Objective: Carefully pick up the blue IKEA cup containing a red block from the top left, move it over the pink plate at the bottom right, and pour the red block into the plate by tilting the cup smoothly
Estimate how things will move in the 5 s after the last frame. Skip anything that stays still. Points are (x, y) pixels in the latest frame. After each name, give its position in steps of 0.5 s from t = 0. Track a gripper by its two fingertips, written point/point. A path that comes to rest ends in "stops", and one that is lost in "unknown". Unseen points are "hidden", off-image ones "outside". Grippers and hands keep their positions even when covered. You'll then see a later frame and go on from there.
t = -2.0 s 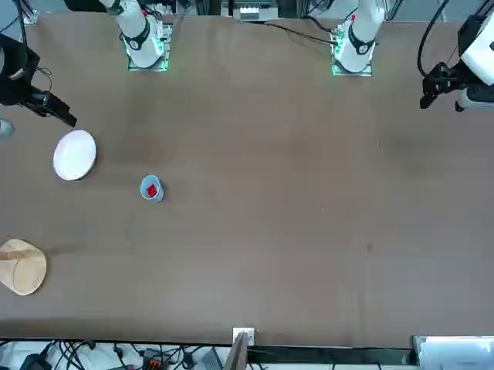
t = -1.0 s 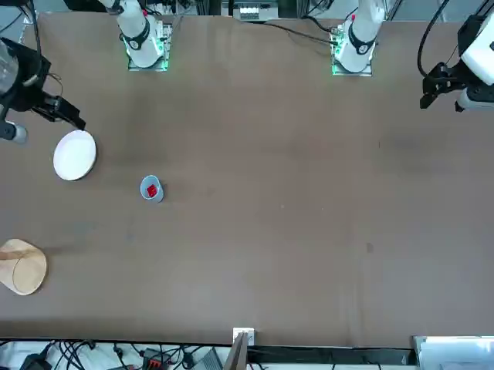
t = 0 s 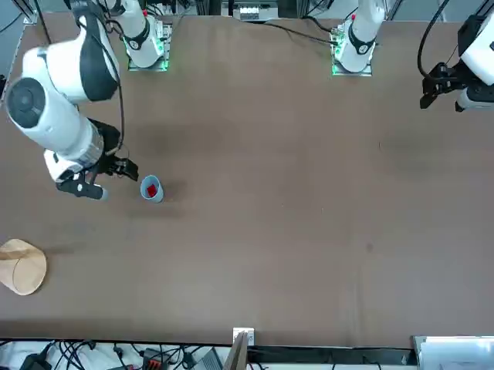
left gripper: (136, 180)/(137, 173) (149, 183)/(151, 174) (156, 181)/(158, 172) (161, 183)/(162, 173) (166, 185)/(167, 176) (169, 188)/(170, 179) stops

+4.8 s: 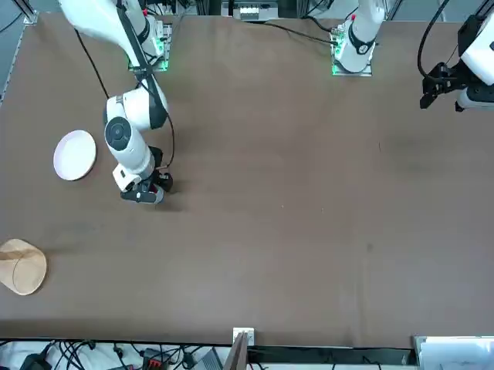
blue plastic cup: (152, 189) (152, 189) (152, 189) (152, 189) (151, 189) (151, 189) (150, 189) (150, 188) (147, 186) (129, 177) (110, 167)
left gripper: (168, 192)/(170, 182) (165, 190)/(168, 182) (164, 190)/(167, 182) (164, 189)/(166, 182) (163, 189)/(165, 184) (162, 190)/(164, 186) (160, 190)/(162, 188) (160, 190)/(162, 187) (157, 187)/(159, 186) (138, 177)/(140, 175) (120, 167)/(121, 165)

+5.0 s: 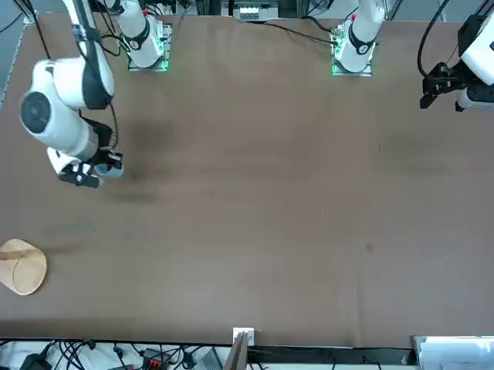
blue plastic cup: (110, 167) (90, 153) (80, 147) (75, 143) (75, 140) (80, 136) (78, 133) (78, 134) (83, 134) stops
left gripper: (120, 167)/(121, 165) (98, 153)/(100, 150) (88, 145)/(90, 143) (83, 140)/(85, 137) (83, 136)/(84, 133) (85, 132)/(86, 129) (78, 128)/(79, 125) stops

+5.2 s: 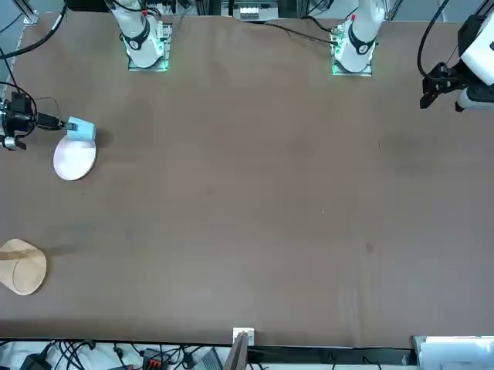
blue plastic cup: (81, 129) (80, 129) (79, 129) (81, 131) (80, 129) (79, 128) (79, 127) (77, 126) (73, 125) (73, 127) (72, 135)
red block: hidden hidden hidden hidden hidden hidden hidden hidden (73, 143) (65, 155) (65, 155)
left gripper: (76, 128)/(76, 126) (74, 128)/(74, 125) (73, 128)/(73, 125) (74, 129)/(74, 126) (73, 125)/(73, 123) (71, 125)/(71, 122) (71, 124)/(71, 121) (68, 122)/(68, 120) (64, 121)/(64, 119) (63, 123)/(63, 121) (64, 132)/(64, 130)

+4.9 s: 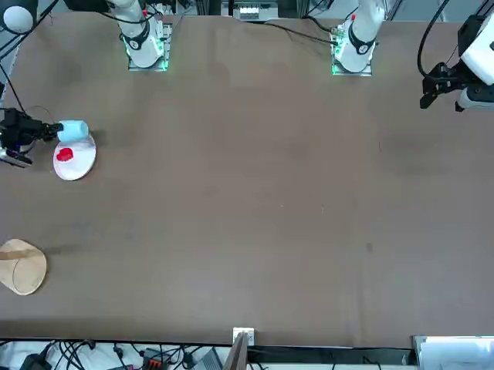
blue plastic cup: (73, 131) (72, 146) (84, 166) (99, 178) (109, 176) (119, 173) (129, 174) (140, 179) (151, 183) stops
left gripper: (63, 128)/(63, 126) (66, 144)/(66, 142) (82, 163)/(82, 160) (103, 177)/(104, 174) (115, 177)/(116, 175) (126, 178)/(128, 175) (138, 182)/(139, 180) (149, 190)/(151, 187) (161, 197)/(163, 195) (161, 200)/(163, 196) (159, 204)/(162, 199)

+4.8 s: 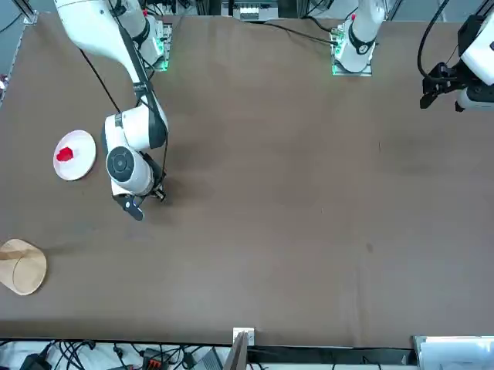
left gripper: (161, 201)/(164, 197) (158, 208)/(160, 202) (155, 214)/(157, 207) (131, 219)/(134, 211) (92, 201)/(94, 194) (84, 178)/(86, 172) (88, 156)/(90, 151) (83, 149)/(85, 143) (83, 146)/(85, 141) (84, 145)/(87, 139) (86, 143)/(88, 137)

